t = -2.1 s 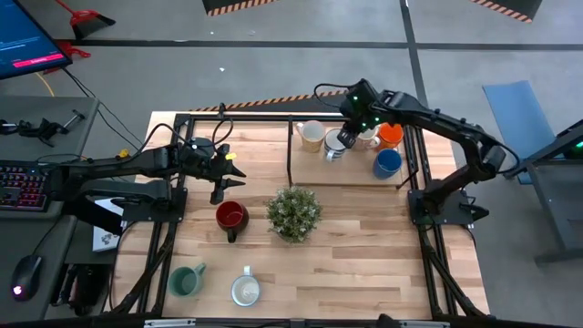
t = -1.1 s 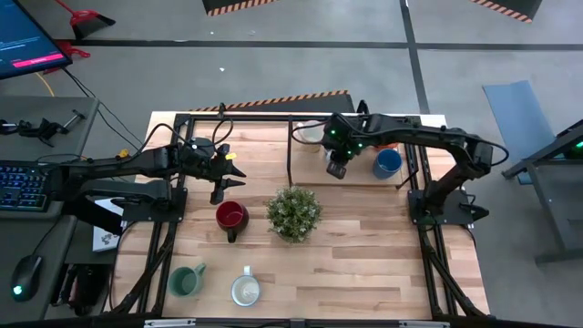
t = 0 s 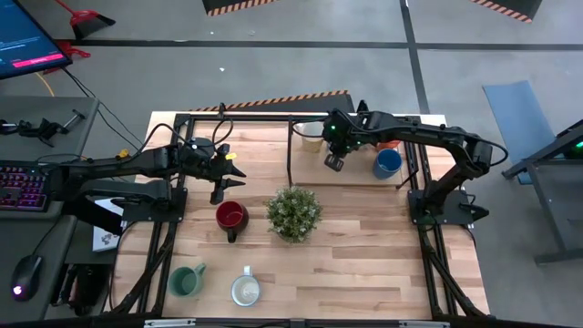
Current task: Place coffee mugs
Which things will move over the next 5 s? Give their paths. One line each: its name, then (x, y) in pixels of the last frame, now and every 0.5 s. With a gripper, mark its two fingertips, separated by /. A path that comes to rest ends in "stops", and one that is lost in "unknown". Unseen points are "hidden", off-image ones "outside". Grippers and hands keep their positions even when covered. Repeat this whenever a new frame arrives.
black mug with red interior: (232, 220) (232, 220) (232, 220) (232, 220) (232, 220) (231, 221) (237, 222) (258, 230) (288, 257) (306, 277) (310, 277)
robot's left gripper: (246, 177)/(245, 184) (245, 178)/(245, 184) (238, 189)/(237, 195) (233, 194)/(233, 199) (229, 199)/(230, 205) (229, 205)/(231, 210) (234, 207)/(234, 207) (255, 201)/(255, 202) (301, 238)/(301, 239) (316, 255)/(316, 255) (315, 256)/(315, 256)
robot's right gripper: (331, 150)/(331, 149) (331, 158)/(331, 157) (352, 202)/(352, 200) (356, 216)/(356, 215) (356, 217)/(357, 216) (356, 215)/(356, 214) (356, 215)/(357, 214) (370, 199)/(370, 198) (369, 192)/(370, 191) stops

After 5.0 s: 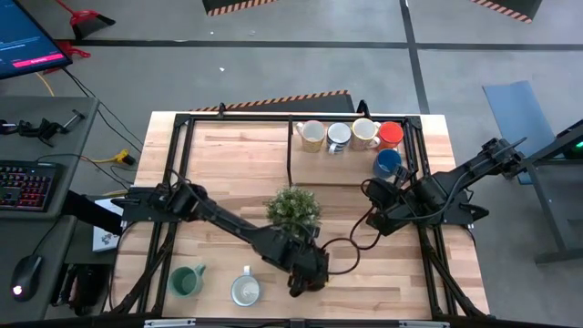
robot's left gripper: (315, 256)/(315, 256) (315, 260)/(315, 262) (318, 264)/(317, 267) (324, 257)/(322, 263) (283, 243)/(281, 250) (224, 224)/(223, 230) (210, 216)/(210, 222) (240, 219)/(238, 225) (239, 218)/(237, 224) stops
robot's right gripper: (369, 193)/(370, 192) (369, 193)/(370, 192) (370, 193)/(370, 192) (370, 193)/(370, 192) (366, 201)/(367, 199) (363, 220)/(364, 219) (360, 225)/(360, 224) (345, 222)/(345, 221) (338, 225)/(338, 223) (327, 243)/(327, 241) (322, 262)/(323, 251)

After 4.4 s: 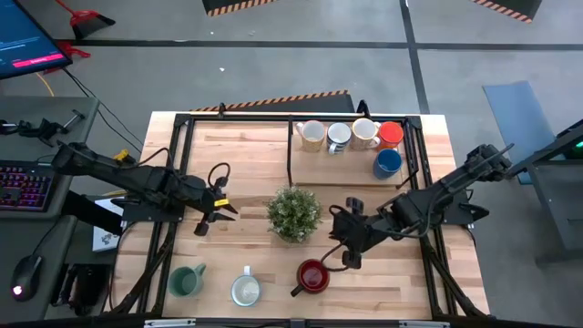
black mug with red interior: (312, 277) (312, 277) (312, 277) (312, 276) (312, 275) (313, 275) (313, 276) (319, 279) (331, 280) (349, 236) (355, 196)
robot's right gripper: (329, 237)/(329, 236) (323, 260)/(323, 250) (317, 266)/(318, 256) (316, 267)/(317, 256) (313, 267)/(315, 257) (314, 270)/(315, 260) (314, 270)/(315, 260) (314, 268)/(315, 262) (329, 266)/(329, 266) (358, 221)/(358, 221) (359, 176)/(359, 176)

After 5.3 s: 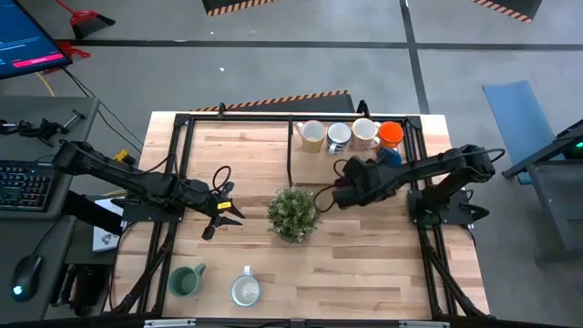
black mug with red interior: (357, 174) (353, 167) (353, 167) (355, 166) (357, 164) (357, 165) (357, 164) (358, 164) stops
robot's right gripper: (368, 164)/(368, 164) (362, 163)/(362, 163) (362, 157)/(362, 157) (365, 155)/(365, 155) (366, 152)/(366, 152) (364, 154)/(364, 154) (365, 154)/(365, 154) (367, 153)/(367, 153) (369, 155)/(369, 155) (370, 152)/(371, 152) (369, 149)/(372, 145)

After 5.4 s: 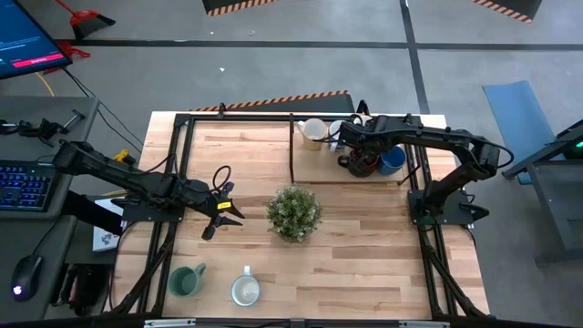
robot's left gripper: (244, 220)/(242, 225) (244, 220)/(242, 225) (244, 220)/(242, 225) (244, 220)/(242, 225) (241, 226)/(239, 231) (214, 242)/(213, 246) (189, 266)/(189, 271) (181, 271)/(181, 277) (184, 276)/(184, 281) (184, 256)/(184, 262) (186, 260)/(186, 266)
robot's right gripper: (369, 152)/(373, 147) (370, 150)/(374, 146) (361, 152)/(366, 148) (351, 175)/(354, 170) (343, 211)/(345, 205) (348, 228)/(349, 222) (346, 225)/(348, 218) (344, 223)/(347, 217) stops

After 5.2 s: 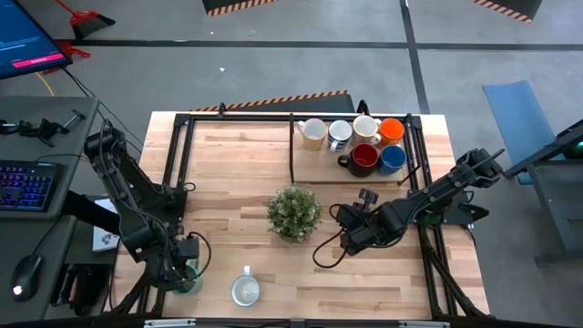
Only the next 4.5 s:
green mug: (186, 279) (187, 277) (193, 270) (215, 246) (261, 239) (297, 264) (310, 276) (317, 283) (314, 284) (306, 285)
robot's left gripper: (186, 262)/(186, 267) (188, 263)/(188, 269) (189, 263)/(189, 264) (203, 233)/(203, 233) (262, 221)/(262, 221) (304, 252)/(304, 252) (320, 257)/(319, 257) (320, 272)/(320, 273) (313, 274)/(313, 275) (309, 271)/(309, 275)
robot's right gripper: (344, 219)/(346, 213) (344, 219)/(346, 213) (344, 219)/(346, 213) (346, 220)/(349, 213) (369, 213)/(373, 208) (382, 203)/(387, 199) (383, 203)/(389, 199) (380, 210)/(385, 206) stops

